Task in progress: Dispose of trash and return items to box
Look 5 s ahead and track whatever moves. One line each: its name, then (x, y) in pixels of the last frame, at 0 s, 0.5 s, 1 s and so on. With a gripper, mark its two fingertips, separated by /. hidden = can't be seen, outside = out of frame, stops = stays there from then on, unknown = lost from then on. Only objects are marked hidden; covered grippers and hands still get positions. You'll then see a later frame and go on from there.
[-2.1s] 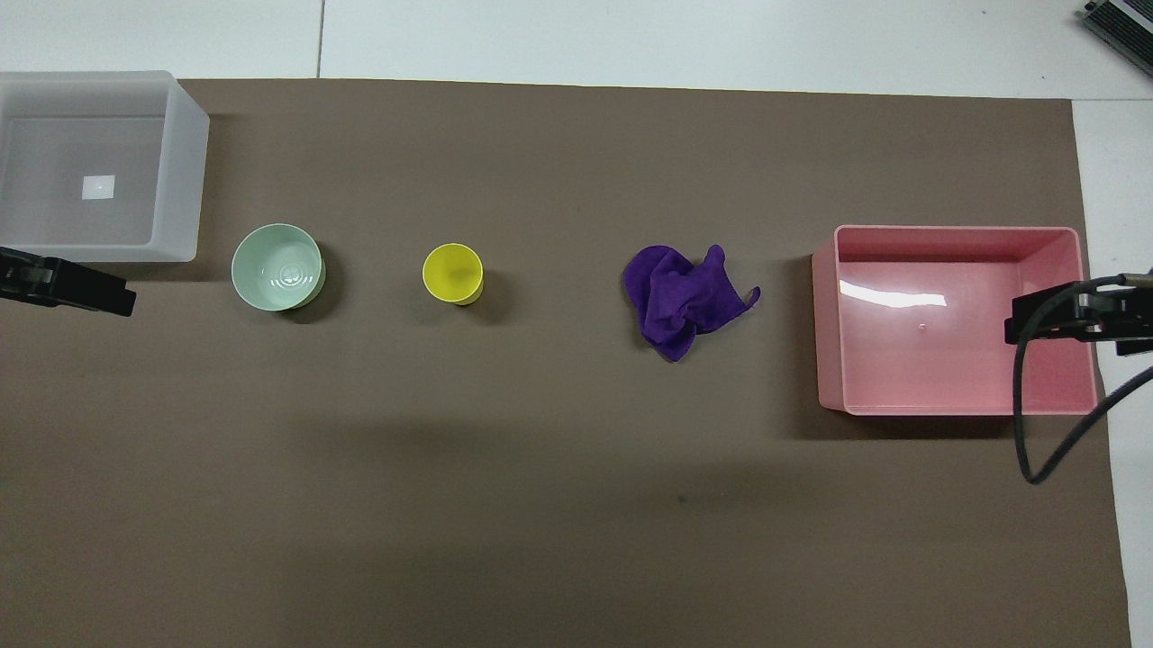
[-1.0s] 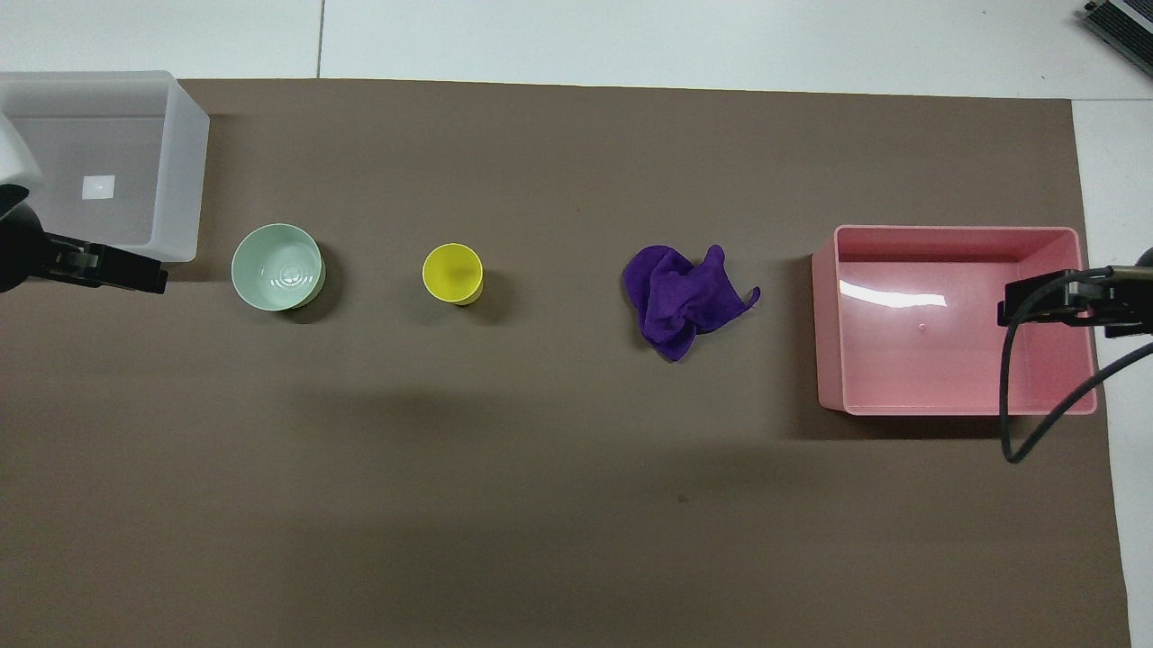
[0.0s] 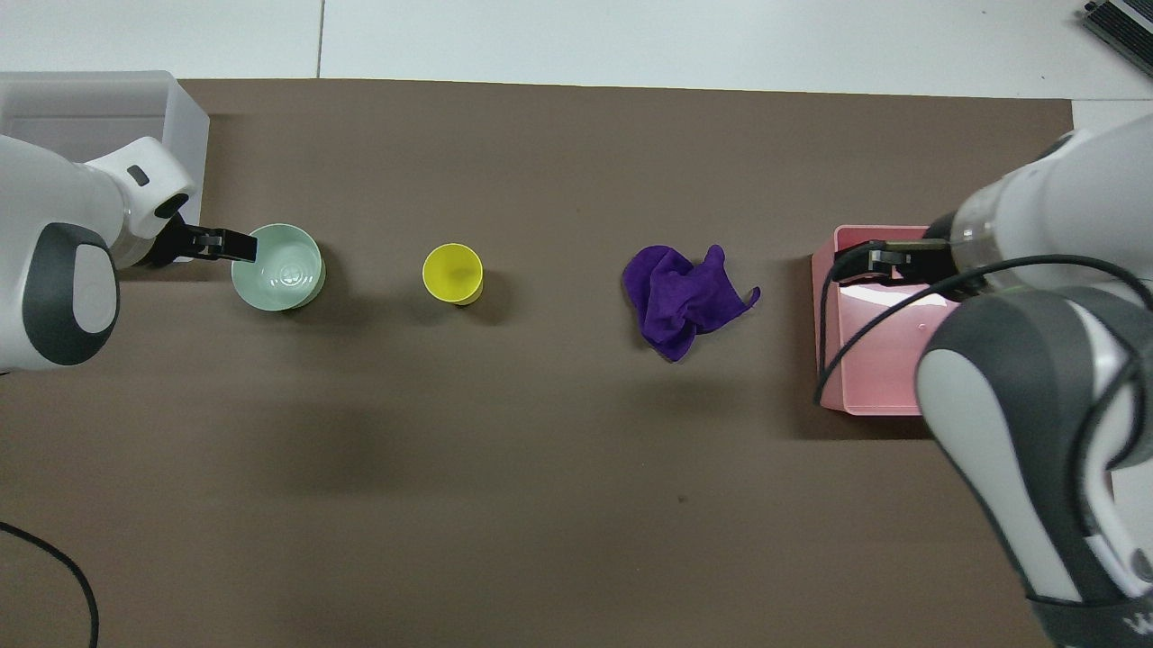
pale green bowl: (277, 266) (277, 266) (276, 261) (251, 231) (169, 180) (86, 148) (75, 153) (99, 174) stops
purple cloth: (685, 299) (685, 299) (685, 299) (684, 299) (681, 297) (696, 290) (793, 277) (937, 268) (972, 291) (944, 320) (928, 331)
robot's left gripper: (245, 249)/(175, 245) (271, 261)/(208, 259) (252, 267)/(244, 267) (198, 216)/(196, 216) (76, 165)/(73, 165) (15, 147)/(12, 148) (46, 167)/(43, 167) (65, 157)/(11, 162) (127, 138)/(45, 135) (321, 203)/(248, 191) (443, 254)/(375, 247)
robot's right gripper: (921, 282)/(836, 277) (759, 266)/(688, 264) (713, 288)/(650, 290) (695, 296)/(647, 298) (676, 296)/(671, 295) (715, 283)/(709, 282) (859, 268)/(852, 267) (998, 277)/(991, 277) (959, 318)/(954, 318) (939, 325)/(934, 325) (965, 325)/(910, 321)

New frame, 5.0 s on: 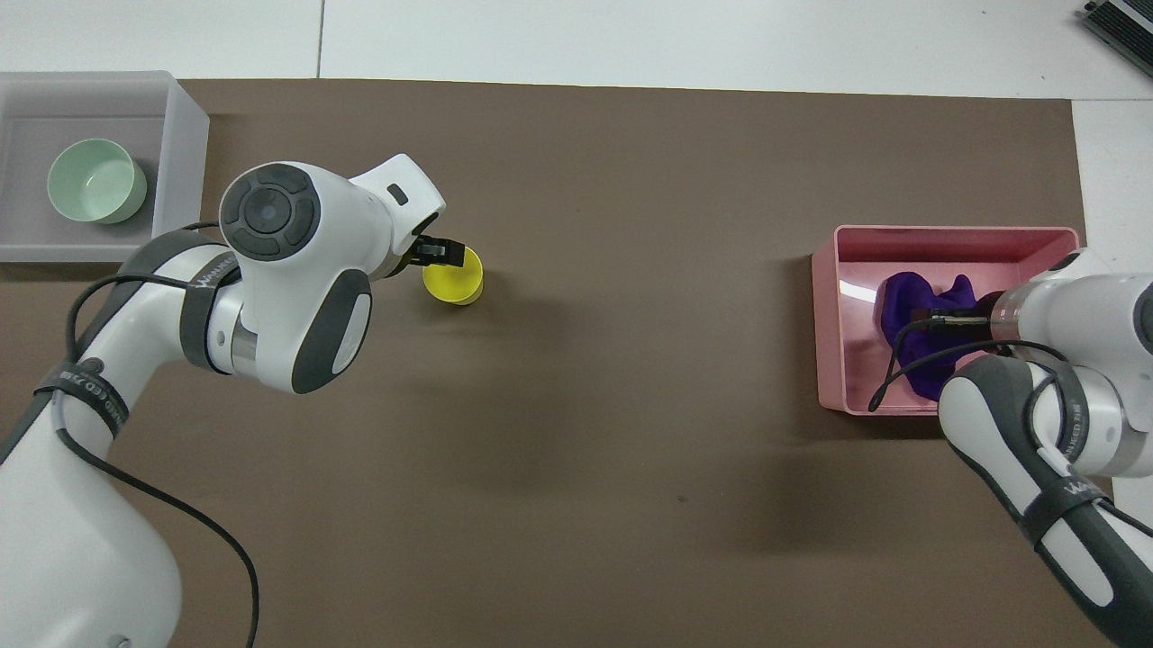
yellow cup: (452, 274) (452, 274) (431, 254) (224, 177) (74, 148) (74, 163) (88, 173) stops
robot's left gripper: (439, 250)/(371, 243) (449, 269)/(416, 267) (373, 231)/(371, 231) (173, 167)/(171, 168) (27, 151)/(25, 152) (42, 174)/(40, 174) (72, 156)/(24, 171) (111, 151)/(33, 149) (149, 211)/(67, 201) (102, 249)/(8, 230) (125, 274)/(33, 253)
robot's right gripper: (961, 327)/(912, 323) (982, 313)/(909, 305) (1059, 319)/(969, 305) (1143, 328)/(1037, 314) (1133, 327)/(1029, 317) stops

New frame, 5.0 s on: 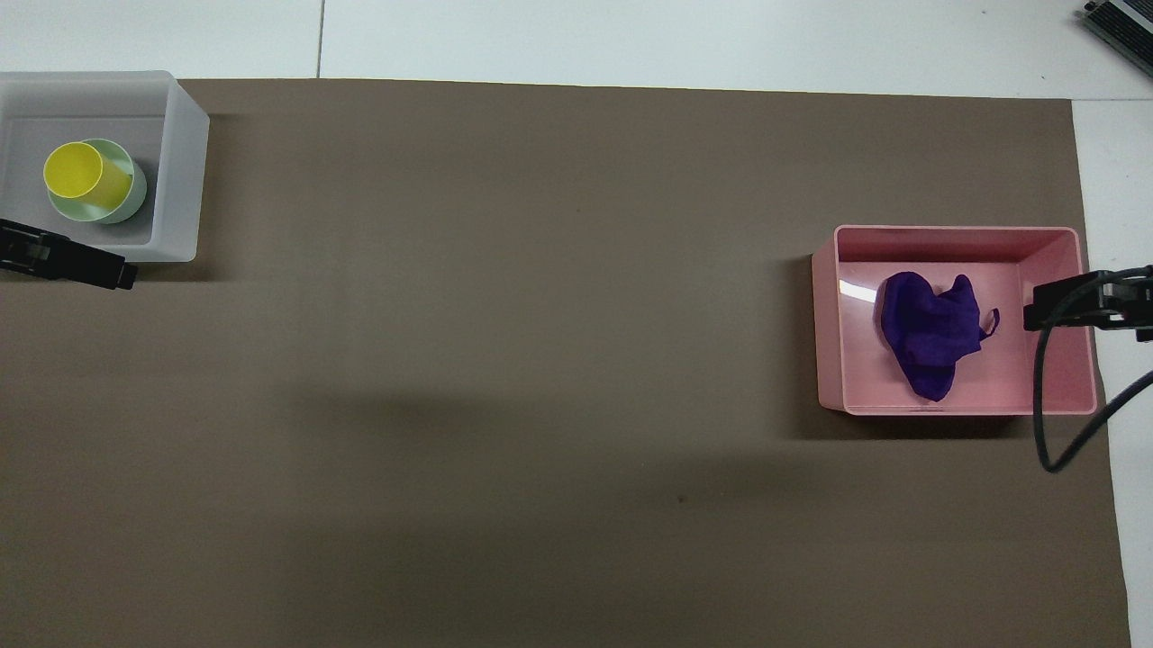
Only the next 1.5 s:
robot's left gripper: (123, 273)/(31, 252) (120, 291)/(29, 271) (109, 297)/(16, 277) (107, 302)/(13, 282)

